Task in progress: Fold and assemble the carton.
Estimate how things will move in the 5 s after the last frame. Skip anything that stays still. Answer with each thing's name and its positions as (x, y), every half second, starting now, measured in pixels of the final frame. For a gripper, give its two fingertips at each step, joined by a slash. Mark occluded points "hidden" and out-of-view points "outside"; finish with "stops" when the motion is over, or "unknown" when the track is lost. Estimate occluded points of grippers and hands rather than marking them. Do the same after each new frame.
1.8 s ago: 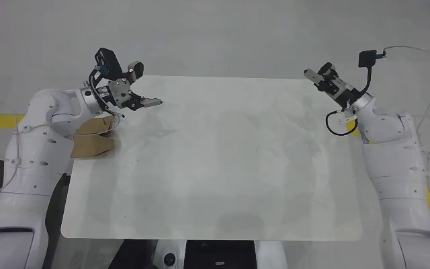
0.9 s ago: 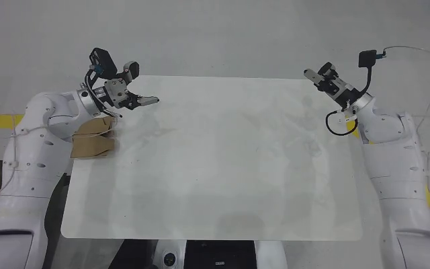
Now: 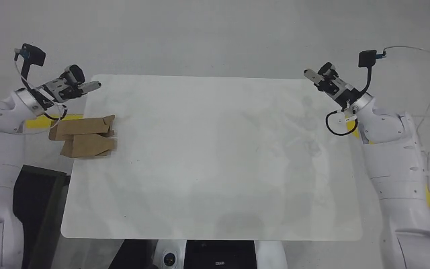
brown cardboard carton: (86, 136) (86, 136) (86, 136) (86, 136) (89, 128) (93, 119) (113, 99) (142, 82) (181, 92) (203, 109) (208, 127)
robot's left gripper: (81, 71)/(100, 85) (54, 86)/(73, 88) (39, 111)/(62, 103) (43, 131)/(65, 119) (56, 132)/(70, 123) (63, 108)/(63, 108) (70, 72)/(70, 72) (116, 55)/(116, 55) (164, 60)/(164, 60) (189, 82)/(189, 82) (199, 101)/(199, 101)
robot's right gripper: (306, 72)/(318, 66) (306, 72)/(318, 66) (306, 72)/(318, 66) (306, 72)/(319, 66) (306, 72)/(319, 66) (306, 72)/(318, 66) (306, 72)/(318, 66) (306, 72)/(318, 66) (306, 72)/(318, 66) (293, 79)/(302, 74) (256, 100)/(259, 89)

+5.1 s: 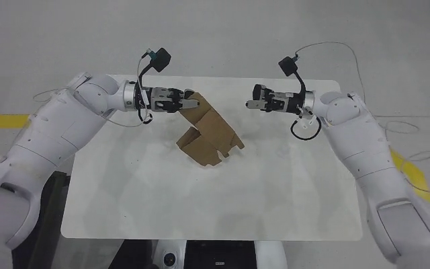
brown cardboard carton: (209, 131) (209, 134) (209, 138) (208, 141) (214, 120) (222, 98) (224, 89) (221, 89) (220, 85) (214, 101) (215, 109)
robot's left gripper: (200, 103)/(200, 103) (200, 106)/(200, 106) (200, 107)/(200, 108) (200, 107)/(200, 107) (189, 83)/(183, 100) (186, 93)/(181, 110) (198, 103)/(193, 119) (206, 110)/(206, 114) (204, 108)/(204, 108) (197, 119)/(197, 119) (197, 130)/(197, 130)
robot's right gripper: (248, 105)/(250, 93) (227, 130)/(224, 110) (214, 136)/(212, 123) (207, 138)/(206, 134) (213, 119)/(213, 119) (232, 84)/(232, 84) (229, 82)/(229, 82) (228, 81)/(228, 81) (237, 77)/(234, 78) (257, 86)/(251, 86) (257, 95)/(253, 94)

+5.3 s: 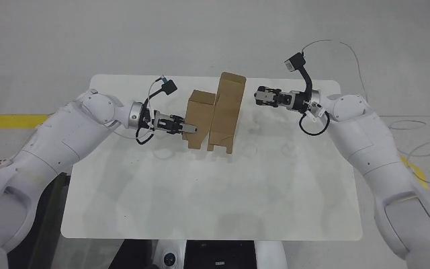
brown cardboard carton: (215, 114) (213, 118) (219, 138) (224, 150) (226, 152) (225, 151) (225, 150) (224, 144) (224, 147) stops
robot's left gripper: (197, 130)/(197, 130) (197, 132)/(197, 133) (200, 151)/(200, 151) (204, 164)/(204, 164) (204, 162)/(204, 162) (203, 160)/(203, 160) (203, 160)/(203, 160) (202, 155)/(202, 155) (201, 157)/(201, 157) (202, 160)/(202, 160) (202, 160)/(202, 160)
robot's right gripper: (257, 95)/(253, 94) (256, 97)/(254, 96) (258, 111)/(257, 111) (254, 121)/(251, 125) (243, 140)/(243, 140) (241, 145)/(240, 145) (241, 145)/(240, 145) (243, 136)/(240, 137) (254, 127)/(247, 128) (244, 130)/(241, 131) (242, 131)/(241, 131)

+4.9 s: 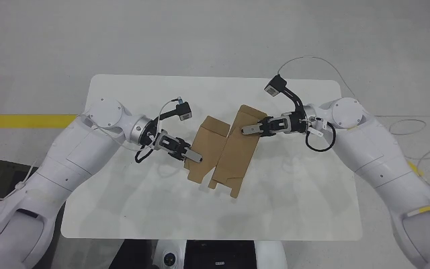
brown cardboard carton: (224, 150) (224, 147) (211, 130) (197, 115) (198, 118) (204, 129) (211, 139) (214, 139) (214, 137) (212, 112) (215, 108)
robot's left gripper: (202, 160)/(202, 160) (202, 158)/(202, 158) (190, 141)/(190, 141) (178, 132)/(178, 132) (179, 135)/(179, 135) (185, 146)/(185, 146) (190, 153)/(190, 153) (193, 153)/(193, 153) (193, 149)/(192, 149) (190, 136)/(177, 127) (189, 128)/(172, 117)
robot's right gripper: (242, 131)/(241, 131) (242, 131)/(241, 131) (252, 130)/(244, 131) (244, 131)/(241, 131) (240, 132)/(240, 132) (243, 123)/(243, 123) (240, 124)/(239, 125) (233, 131)/(233, 131) (234, 128)/(233, 128) (232, 107)/(232, 107) (232, 105)/(232, 105)

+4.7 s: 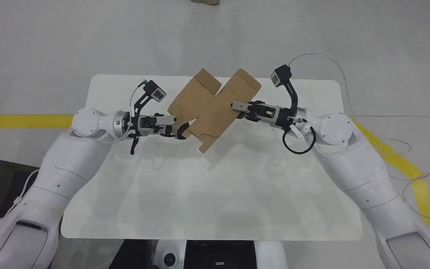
brown cardboard carton: (212, 109) (216, 108) (214, 112) (213, 112) (212, 112) (212, 112) (208, 111) (206, 126) (209, 144) (213, 148) (215, 148)
robot's left gripper: (190, 130)/(174, 119) (187, 128)/(169, 116) (182, 119)/(161, 108) (183, 117)/(165, 105) (184, 120)/(178, 114) (186, 120)/(185, 120) (184, 117)/(184, 117) (192, 136)/(192, 136) (198, 150)/(198, 150) (200, 157)/(200, 157) (201, 158)/(201, 158)
robot's right gripper: (231, 105)/(231, 105) (234, 105)/(234, 105) (229, 110)/(229, 110) (227, 110)/(227, 110) (227, 110)/(228, 110) (228, 110)/(228, 110) (235, 107)/(238, 109) (251, 121)/(249, 121) (235, 142)/(232, 141) (229, 135)/(227, 135) (222, 140)/(221, 140)

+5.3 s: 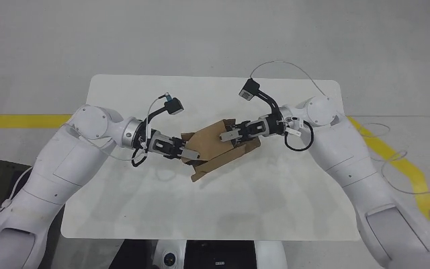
brown cardboard carton: (217, 147) (219, 148) (221, 148) (222, 147) (221, 146) (219, 146) (221, 144) (225, 134) (217, 147) (209, 160) (216, 148)
robot's left gripper: (200, 157)/(200, 157) (200, 158)/(200, 158) (201, 159)/(201, 159) (200, 152)/(191, 154) (199, 154)/(181, 156) (202, 146)/(184, 147) (206, 147)/(195, 155) (199, 139)/(188, 145) (196, 129)/(187, 134) (200, 133)/(189, 139) (193, 123)/(189, 136)
robot's right gripper: (221, 138)/(220, 139) (214, 142)/(214, 142) (212, 143)/(212, 143) (213, 140)/(213, 140) (211, 139)/(211, 139) (208, 141)/(208, 141) (207, 140)/(207, 140) (221, 128)/(221, 128) (214, 143)/(214, 143) (201, 153)/(201, 153) (207, 142)/(207, 141)

